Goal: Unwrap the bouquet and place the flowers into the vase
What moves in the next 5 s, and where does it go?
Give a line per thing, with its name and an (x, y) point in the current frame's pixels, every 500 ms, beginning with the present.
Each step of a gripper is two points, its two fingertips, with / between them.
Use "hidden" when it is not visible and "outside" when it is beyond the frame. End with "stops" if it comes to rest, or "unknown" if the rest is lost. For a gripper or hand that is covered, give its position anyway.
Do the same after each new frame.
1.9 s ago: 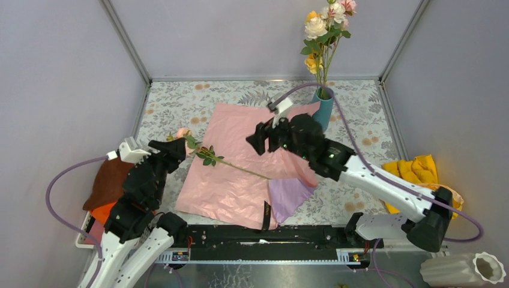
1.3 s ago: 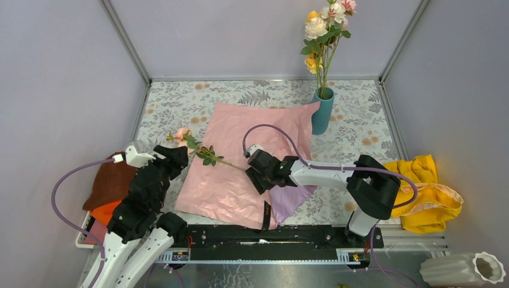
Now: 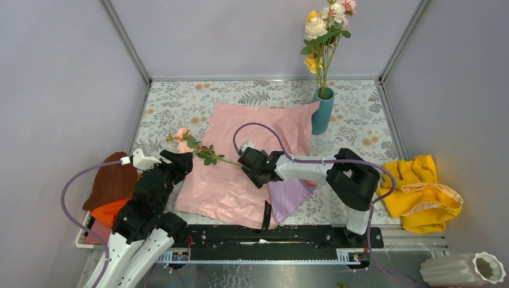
peach rose stem: (210, 156) (212, 154) (223, 142) (232, 138) (233, 141) (231, 142) (232, 140) (240, 143) (246, 147) stops
robot's left gripper: (180, 161)/(190, 153) (180, 161)/(191, 153) (187, 162)/(197, 155) (211, 164)/(221, 159) (230, 162)/(237, 157) (237, 165)/(244, 160) (245, 160)/(245, 160) (246, 163)/(246, 163) (244, 162)/(244, 162) (245, 163)/(245, 163) (246, 167)/(246, 167)
robot's right gripper: (260, 180)/(271, 171) (263, 174)/(269, 170) (265, 172)/(266, 172) (265, 173)/(266, 173) (259, 171)/(260, 171) (254, 175)/(254, 175) (252, 180)/(252, 180) (248, 168)/(260, 161) (251, 145)/(261, 143) (241, 146)/(251, 145) (237, 149)/(237, 149)

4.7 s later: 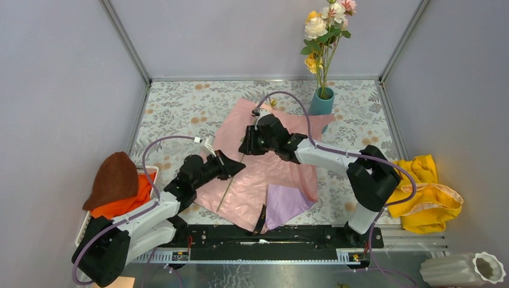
peach rose stem: (245, 148) (249, 142) (254, 136) (246, 146) (242, 152) (244, 151) (246, 151) (250, 149) (257, 143) (299, 88) (340, 34)
robot's left gripper: (245, 164)/(245, 164) (245, 168)/(247, 168) (237, 152)/(244, 151) (244, 148)/(250, 147) (249, 147)/(249, 147) (253, 149)/(254, 149) (260, 152)/(260, 152) (260, 154)/(260, 154) (246, 138)/(253, 141) (216, 133)/(227, 131) (217, 138)/(228, 136)
robot's right gripper: (240, 149)/(245, 149) (241, 148)/(241, 148) (254, 154)/(254, 154) (246, 173)/(246, 172) (243, 175)/(248, 170) (247, 152)/(258, 142) (239, 137)/(250, 130) (236, 131)/(237, 130) (245, 124)/(245, 123) (289, 64)/(290, 64) outside

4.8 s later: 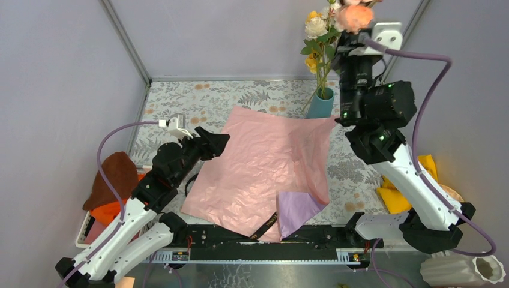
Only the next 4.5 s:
peach rose stem: (340, 41) (340, 20) (338, 32) (338, 50) (339, 51) (348, 50) stops
robot's left gripper: (217, 137)/(228, 134) (217, 138)/(228, 135) (219, 139)/(230, 136) (220, 142)/(232, 139) (220, 143)/(232, 140) (222, 144)/(234, 141) (222, 144)/(234, 141) (223, 145)/(235, 142) (224, 147)/(236, 144) (224, 150)/(236, 147)
robot's right gripper: (347, 20)/(348, 20) outside (350, 20)/(351, 20) (339, 48)/(339, 48) (339, 50)/(343, 50) (334, 48)/(361, 52) (353, 46)/(382, 55) (336, 66)/(359, 69) (307, 132)/(323, 131) (307, 150)/(323, 151)

